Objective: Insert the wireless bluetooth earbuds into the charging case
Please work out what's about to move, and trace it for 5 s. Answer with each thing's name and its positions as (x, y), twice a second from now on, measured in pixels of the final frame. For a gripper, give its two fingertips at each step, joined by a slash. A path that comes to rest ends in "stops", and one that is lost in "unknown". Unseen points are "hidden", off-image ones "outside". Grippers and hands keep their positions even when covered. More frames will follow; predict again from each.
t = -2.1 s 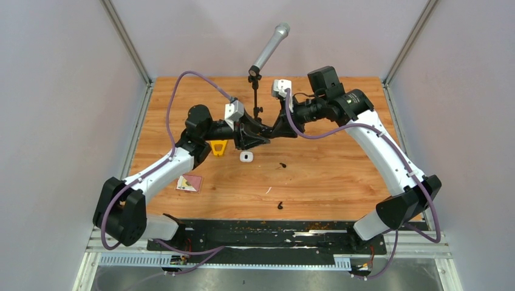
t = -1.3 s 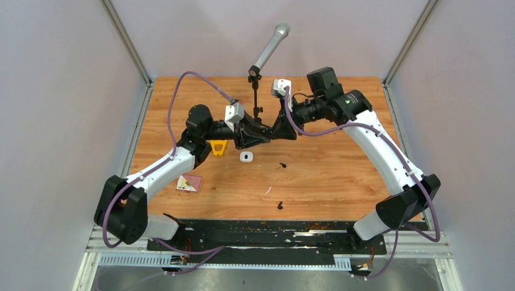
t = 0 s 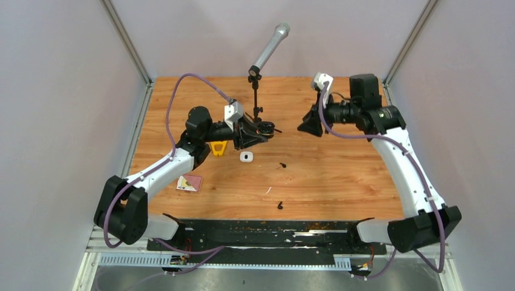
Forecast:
black charging case: (266, 129) (253, 129) (249, 130) stops
robot's left gripper: (267, 134)/(268, 139) (255, 135)/(256, 139) (250, 135)/(252, 139) stops
robot's right gripper: (298, 128)/(302, 120) (299, 162)/(305, 158) (288, 173)/(290, 168) (282, 171)/(288, 166) (281, 167)/(286, 163) (288, 163)/(293, 159) (291, 164)/(297, 159) (295, 160)/(297, 156) (292, 159)/(294, 154) (292, 157)/(293, 154) (296, 155)/(297, 152)

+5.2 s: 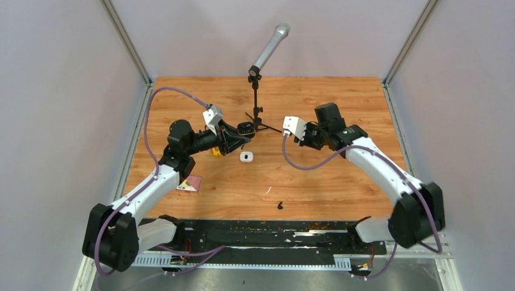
black charging case: (246, 129) (259, 125) (265, 120) (266, 115) (266, 116) (266, 116) stops
robot's left gripper: (249, 135)/(250, 139) (263, 136)/(265, 139) (269, 123)/(270, 127) (269, 121)/(271, 125) (270, 121)/(271, 125) (270, 122)/(271, 126) stops
robot's right gripper: (303, 142)/(304, 138) (293, 117)/(294, 113) (279, 115)/(279, 111) (277, 109)/(276, 105) (276, 111)/(275, 108) (276, 113)/(275, 110) (276, 114)/(274, 111) (276, 116)/(274, 114) (277, 120)/(274, 116) (281, 120)/(274, 111) (299, 134)/(300, 124)

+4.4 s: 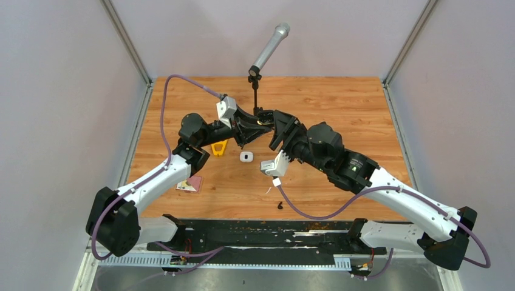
black charging case: (266, 118) (267, 120) (268, 121) (268, 121) (267, 121) (266, 119) (266, 118) (266, 120) (266, 125) (264, 131) (264, 133)
robot's left gripper: (270, 124)/(271, 128) (270, 125)/(271, 129) (270, 126)/(271, 131) (270, 127)/(271, 132) (270, 127)/(271, 131) (269, 124)/(270, 128) (269, 124)/(270, 128) (269, 125)/(271, 129) (268, 132)/(268, 137) (267, 137)/(267, 142) (267, 139)/(267, 144)
robot's right gripper: (279, 121)/(274, 113) (297, 133)/(298, 122) (285, 126)/(286, 120) (280, 127)/(282, 120) (273, 131)/(275, 121) (274, 133)/(276, 123) (274, 134)/(275, 126) (272, 135)/(273, 128) (279, 141)/(276, 131) (277, 143)/(273, 134) (276, 142)/(273, 135)

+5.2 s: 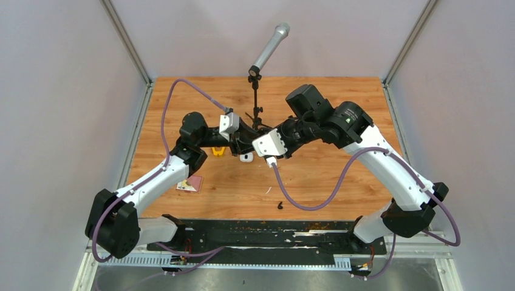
robot's right gripper: (275, 142)/(272, 136) (273, 140)/(271, 135) (270, 137)/(270, 131) (267, 133)/(269, 126) (266, 129)/(269, 116) (277, 133)/(280, 119) (271, 134)/(274, 122) (267, 132)/(270, 120) (264, 133)/(267, 120) (263, 129)/(268, 117) (276, 117)/(280, 105)

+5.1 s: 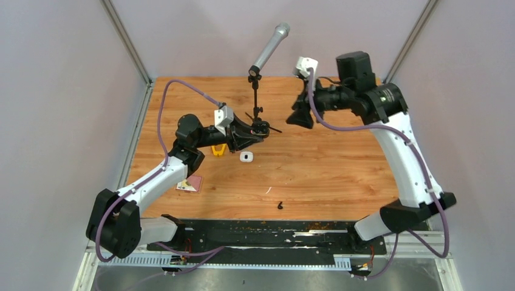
black charging case: (260, 129) (249, 121) (245, 119) (242, 119) (240, 122) (240, 124) (240, 124) (240, 124) (244, 124) (253, 123) (262, 117)
black earbud: (264, 130) (253, 122) (249, 120) (246, 120) (244, 123) (244, 125) (244, 125) (244, 125) (248, 124) (257, 124) hidden
robot's left gripper: (262, 133)/(263, 138) (252, 128)/(253, 132) (248, 124)/(250, 128) (245, 124)/(246, 128) (243, 129)/(245, 132) (243, 129)/(244, 133) (243, 129)/(244, 133) (242, 129)/(244, 133) (242, 129)/(244, 133) (252, 129)/(253, 132) (268, 119)/(268, 123)
robot's right gripper: (286, 121)/(290, 109) (294, 190)/(292, 182) (286, 202)/(282, 196) (282, 208)/(278, 201) (280, 210)/(276, 202) (278, 209)/(275, 202) (275, 207)/(271, 202) (274, 207)/(271, 202) (276, 202)/(274, 198) (277, 160)/(276, 154) (258, 111)/(259, 106)

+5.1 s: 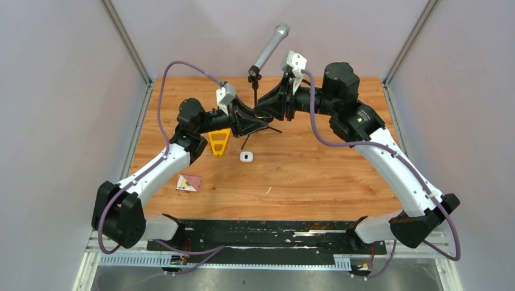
black charging case: (264, 115) (263, 110) (263, 101) (263, 101) (263, 101) (263, 101) (264, 102) (264, 101) (264, 104) (263, 107) (263, 110)
robot's left gripper: (267, 119)/(268, 123) (267, 112)/(268, 116) (267, 105)/(268, 109) (267, 106)/(268, 110) (267, 106)/(268, 110) (267, 106)/(268, 110) (268, 108)/(268, 112) (267, 107)/(268, 111) (267, 107)/(268, 111) (267, 108)/(268, 113) (267, 117)/(267, 121)
robot's right gripper: (255, 106)/(257, 101) (252, 102)/(254, 97) (252, 97)/(254, 92) (251, 97)/(253, 92) (251, 97)/(253, 92) (252, 100)/(256, 90) (252, 98)/(257, 86) (254, 100)/(259, 86) (259, 102)/(265, 86) (265, 98)/(271, 84) (275, 107)/(277, 99)

